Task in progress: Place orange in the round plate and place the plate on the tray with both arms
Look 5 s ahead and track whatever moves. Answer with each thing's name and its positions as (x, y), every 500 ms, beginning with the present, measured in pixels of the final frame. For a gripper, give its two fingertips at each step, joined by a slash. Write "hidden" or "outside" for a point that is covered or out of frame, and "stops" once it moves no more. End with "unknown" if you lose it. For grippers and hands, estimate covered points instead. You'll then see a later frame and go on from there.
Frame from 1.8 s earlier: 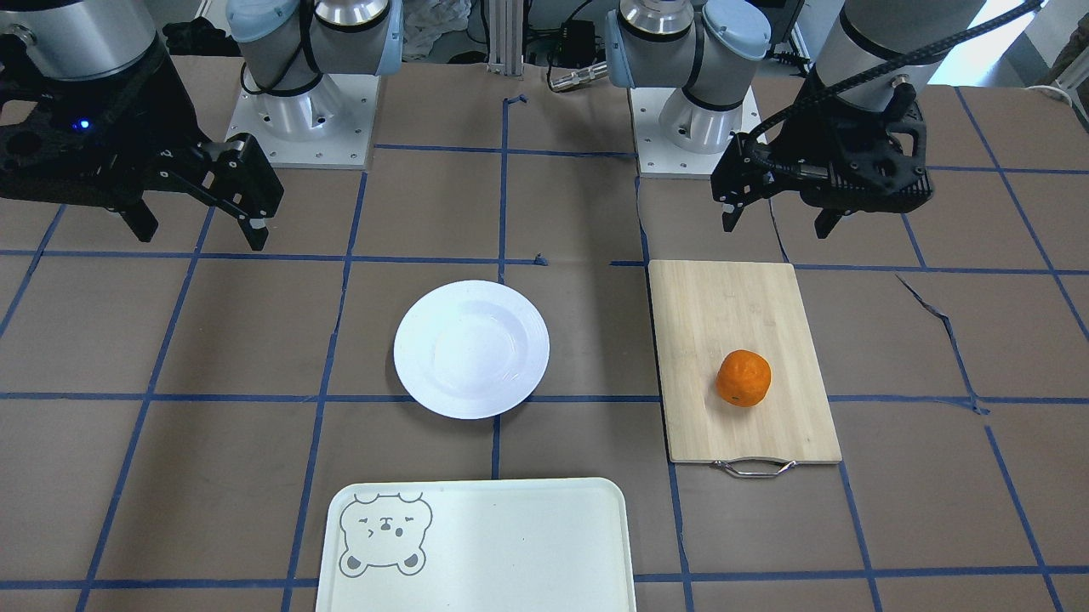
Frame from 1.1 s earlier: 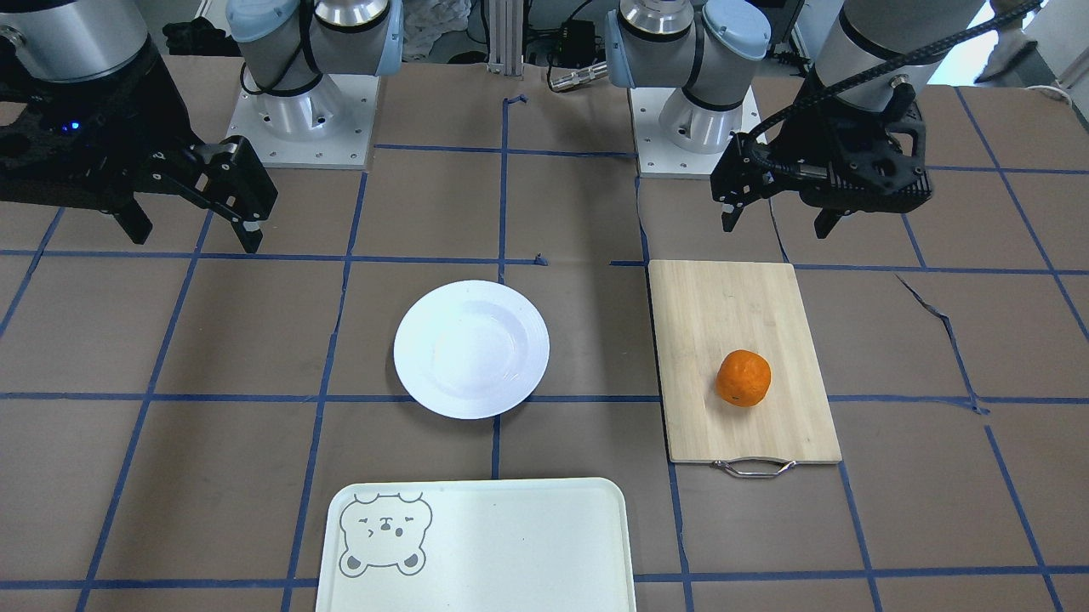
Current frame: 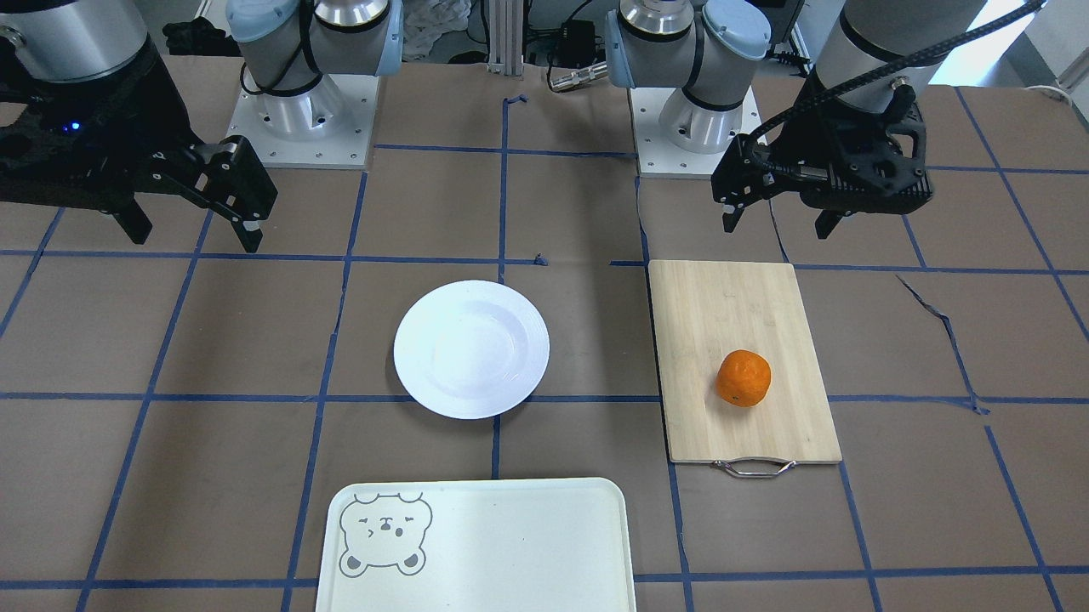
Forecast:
orange: (744, 377) (744, 377) (744, 377) (744, 377) (744, 377) (735, 377) (691, 373) (647, 369) (601, 365) (539, 356) (478, 347)
robot's left gripper: (815, 230)/(730, 225) (815, 230)/(731, 226) (814, 232)/(730, 227) (794, 277)/(720, 273) (788, 348)/(724, 329) (782, 391)/(724, 361) (775, 397)/(725, 372) (757, 392)/(708, 380) (627, 362)/(579, 362) (520, 338)/(474, 342) (497, 335)/(451, 338)

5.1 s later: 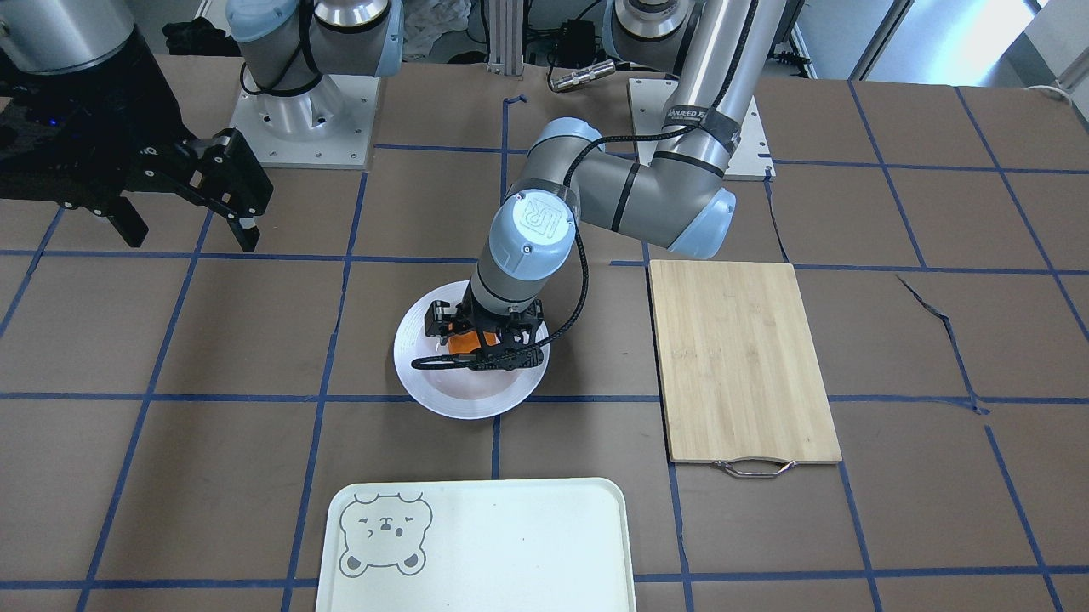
orange: (466, 345) (462, 344) (458, 343) (456, 342) (456, 342) (457, 342) (460, 342) (468, 342) (477, 342) (492, 352) (513, 373)
white round plate: (471, 348) (471, 348) (471, 348) (471, 348) (471, 348) (471, 348) (471, 348) (474, 350) (478, 351) (480, 362) (480, 382)
robot's left gripper: (500, 335)/(449, 338) (544, 339)/(481, 343) (683, 296)/(609, 294) (735, 252)/(651, 248) (737, 235)/(653, 232) (736, 230)/(652, 227) stops
robot's right gripper: (249, 244)/(146, 239) (248, 245)/(151, 237) (324, 293)/(248, 290) (385, 340)/(327, 342) (411, 358)/(359, 362) (418, 360)/(369, 364) (431, 353)/(384, 356) (442, 349)/(405, 347) (444, 348)/(426, 347) (440, 344)/(436, 344) (436, 359)/(432, 359)

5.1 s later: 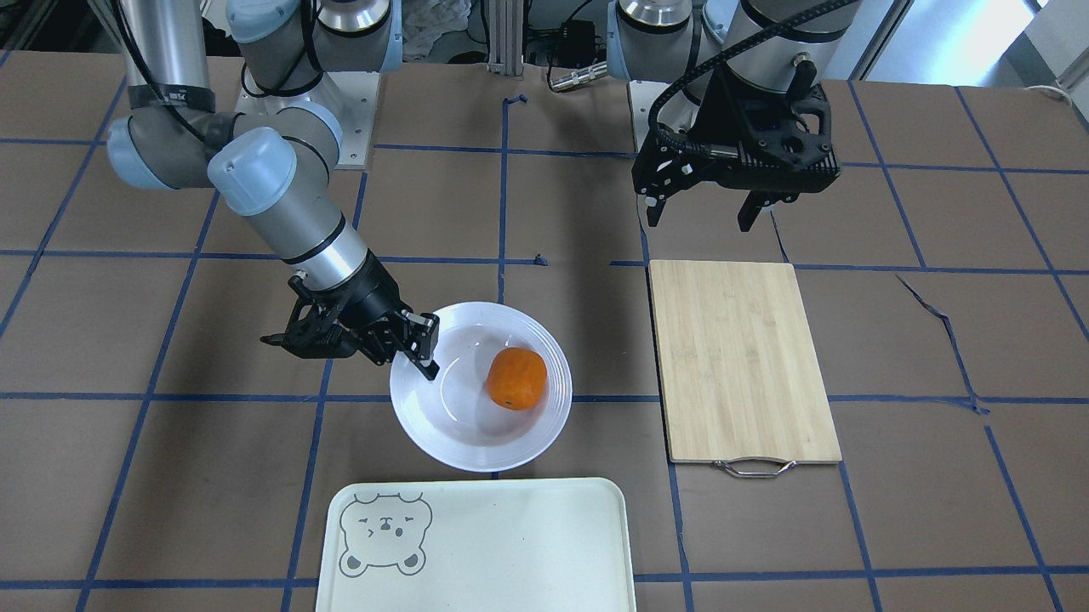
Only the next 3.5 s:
orange: (517, 377) (512, 446) (506, 515) (501, 584) (468, 584) (431, 575) (443, 577) (458, 580)
white round plate: (480, 386) (474, 446) (468, 506) (462, 566) (460, 574) stops
robot's right gripper: (434, 373)/(430, 373) (431, 494)/(426, 493) (414, 572)/(409, 571) (412, 568)/(407, 566) (400, 569)/(364, 557) (294, 513)/(223, 499) (271, 327)/(177, 318) (281, 229)/(180, 227)

